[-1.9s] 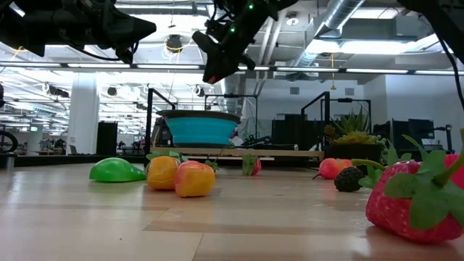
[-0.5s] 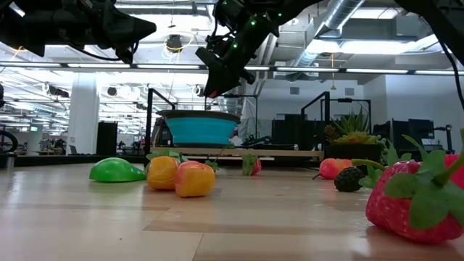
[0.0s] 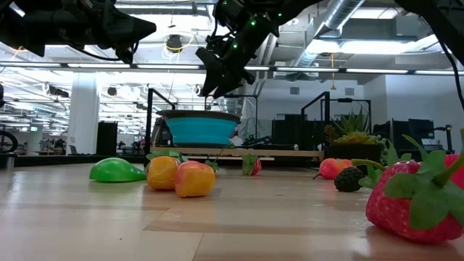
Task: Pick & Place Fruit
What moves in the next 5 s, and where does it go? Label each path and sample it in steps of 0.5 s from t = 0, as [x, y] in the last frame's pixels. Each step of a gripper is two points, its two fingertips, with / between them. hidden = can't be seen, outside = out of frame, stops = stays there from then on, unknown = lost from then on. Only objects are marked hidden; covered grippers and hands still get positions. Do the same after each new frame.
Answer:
robot's right gripper: [202, 94]/[213, 97] [205, 95]/[211, 97] [205, 93]/[206, 93] [212, 80]/[212, 81] [210, 58]/[210, 58] [236, 87]/[236, 87] [250, 120]/[250, 120] [261, 114]/[261, 114] [246, 116]/[246, 116] [243, 124]/[255, 129] [233, 124]/[256, 135]

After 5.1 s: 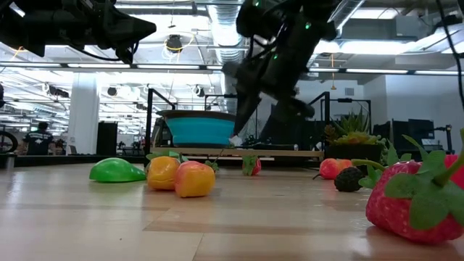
strawberry with green leaves: [252, 165] [252, 165] [252, 165] [252, 165] [252, 165] [252, 165] [253, 165] [252, 157] [244, 117] [227, 72] [211, 70]
robot's right gripper: [233, 133]/[257, 143] [234, 159]/[260, 167] [231, 171]/[256, 176] [231, 170]/[256, 176] [231, 170]/[256, 176] [240, 173]/[253, 176] [240, 173]/[252, 176] [239, 166]/[251, 169] [230, 117]/[239, 123] [212, 54]/[218, 63] [200, 71]/[207, 78]

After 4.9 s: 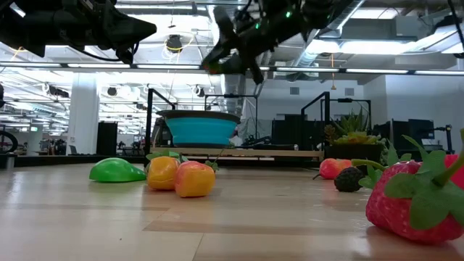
strawberry with green leaves: [212, 67] [205, 85] [207, 90] hidden hidden hidden hidden hidden hidden hidden hidden
robot's right gripper: [202, 66]/[208, 73] [193, 87]/[199, 91] [198, 89]/[205, 94] [197, 90]/[209, 96] [201, 78]/[205, 80] [201, 70]/[202, 70] [197, 66]/[197, 66] [203, 78]/[203, 78] [202, 76]/[202, 76] [209, 77]/[209, 77] [271, 87]/[271, 87]

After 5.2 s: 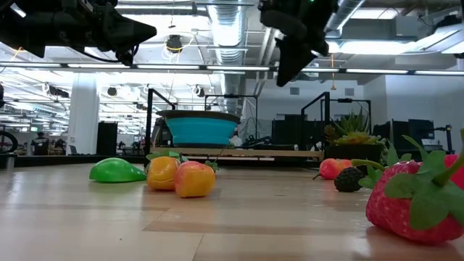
robot's right gripper: [279, 87]/[279, 87] [337, 119]/[337, 119] [430, 134]/[430, 134] outside outside outside outside outside outside outside outside

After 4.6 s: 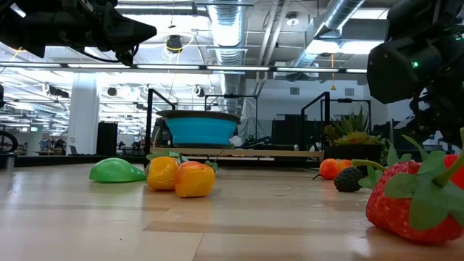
small orange fruit: hidden hidden [371, 117] [267, 64] [224, 61] [207, 86] hidden hidden hidden hidden hidden
robot's right gripper: outside outside [377, 133]/[370, 139] [241, 51]/[246, 64] [203, 59]/[213, 65] [197, 97]/[208, 99] [202, 102]/[214, 102] [224, 81]/[224, 81] [252, 80]/[252, 81] [316, 96]/[316, 96] [360, 123]/[360, 123]

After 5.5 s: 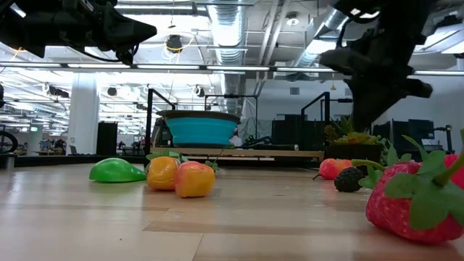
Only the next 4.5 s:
red cherry with stem: [330, 169] [330, 169] [330, 169] [330, 169] [330, 169] [330, 169] [330, 169] [331, 169] [331, 169] [300, 132]
robot's right gripper: [353, 132]/[354, 132] [321, 118]/[325, 121] [328, 124]/[322, 124] [332, 135]/[322, 138] [325, 136]/[315, 138] [332, 169]/[319, 166] [338, 182]/[324, 177] [335, 181]/[325, 178] [331, 180]/[328, 179] [301, 142]/[299, 144]

